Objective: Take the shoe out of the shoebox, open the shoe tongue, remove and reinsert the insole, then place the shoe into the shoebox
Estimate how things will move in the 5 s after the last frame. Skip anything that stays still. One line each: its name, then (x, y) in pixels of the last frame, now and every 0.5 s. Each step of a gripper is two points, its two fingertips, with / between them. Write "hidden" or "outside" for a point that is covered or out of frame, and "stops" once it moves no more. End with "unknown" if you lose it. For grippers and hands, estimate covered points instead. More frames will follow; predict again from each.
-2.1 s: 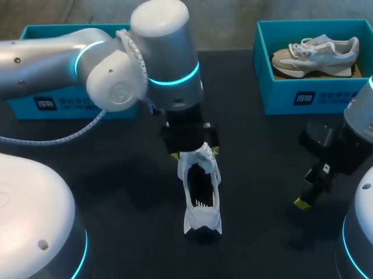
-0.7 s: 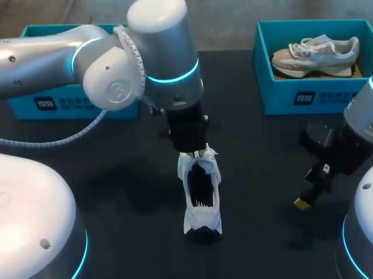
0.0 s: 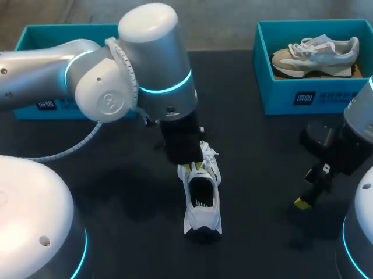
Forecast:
robot's left gripper: (196, 168)/(191, 169) (205, 170)/(199, 171) (201, 161)/(177, 171) (201, 158)/(168, 173) (200, 170)/(176, 195) (200, 174)/(191, 207) (196, 190)/(193, 221) (202, 204)/(202, 236) (204, 208)/(207, 239) (204, 212)/(208, 243) (205, 222)/(207, 236)

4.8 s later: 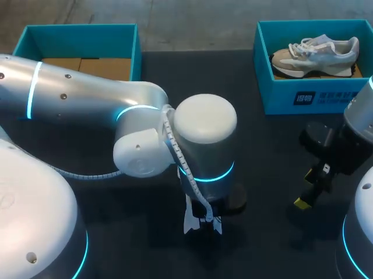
white sneaker with black logo: (200, 188) (200, 186) (197, 171) (188, 147) (178, 121) (168, 94) (162, 62) (138, 35) (102, 13) (97, 8) (73, 1)
robot's left gripper: (205, 217)/(208, 240) (206, 226)/(207, 233) (203, 215)/(205, 221) (196, 196)/(197, 202) (184, 177)/(185, 183) (168, 134)/(168, 139) (162, 101)/(161, 106) (125, 58)/(123, 63) (93, 37)/(92, 40) (94, 35)/(93, 38) (62, 14)/(61, 18)

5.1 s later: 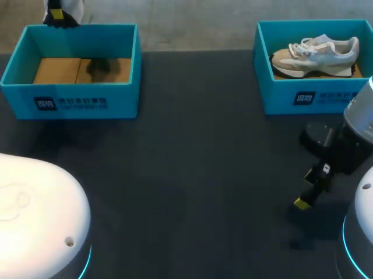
white sneaker with black logo: (66, 0) (61, 0) (57, 0) (58, 2) (60, 7) (60, 13) (60, 20) (64, 28) (69, 36) (67, 54) (69, 59)
robot's left gripper: (59, 14)/(58, 17) (47, 16)/(45, 19) (25, 16)/(21, 19) (16, 18)/(10, 20) (13, 13)/(7, 14) (11, 21)/(5, 22) (11, 24)/(5, 25) (16, 31)/(10, 31) (23, 40)/(17, 40) (21, 54)/(15, 54) (21, 57)/(16, 57)

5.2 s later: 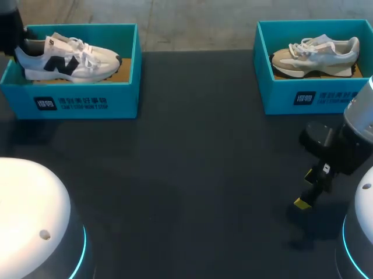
white sneaker with black logo: (69, 60) (76, 66) (79, 71) (78, 73) (79, 78) (80, 82) stops
robot's left gripper: (23, 61)/(17, 61) (30, 68)/(25, 68) (34, 74)/(29, 74) (33, 78)/(27, 78) (35, 83)/(29, 83) (36, 88)/(31, 87) (38, 90)/(33, 89) (39, 90)/(33, 90) (40, 90)/(35, 90) (47, 90)/(30, 90) (46, 81)/(28, 81)

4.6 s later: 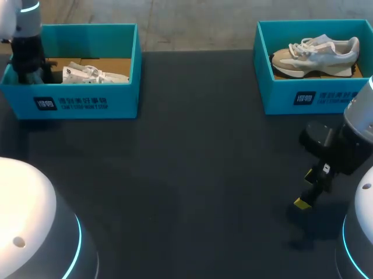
robot's left gripper: (47, 89)/(30, 89) (46, 78)/(24, 78) (39, 67)/(11, 68) (22, 55)/outside (14, 52)/outside stops
robot's right gripper: (299, 206)/(308, 183) (299, 206)/(308, 183) (299, 206)/(308, 183) (299, 206)/(308, 183) (299, 206)/(308, 183) (299, 206)/(308, 183) (308, 175)/(323, 155) (321, 128)/(345, 115) (318, 117)/(345, 104) (329, 106)/(359, 91) (345, 76)/outside

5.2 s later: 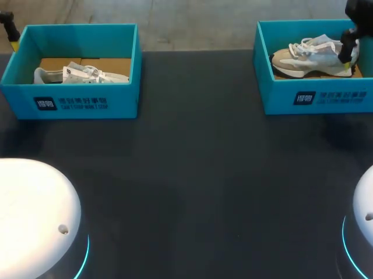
robot's right gripper: (347, 68)/outside (343, 63)/outside (343, 52)/outside (342, 41)/(371, 34) (342, 38)/(372, 31) (341, 41)/(368, 33) (341, 44)/(368, 38) (338, 48)/(364, 43) (342, 50)/(360, 46) (342, 52)/(362, 49) (340, 56)/(359, 54)

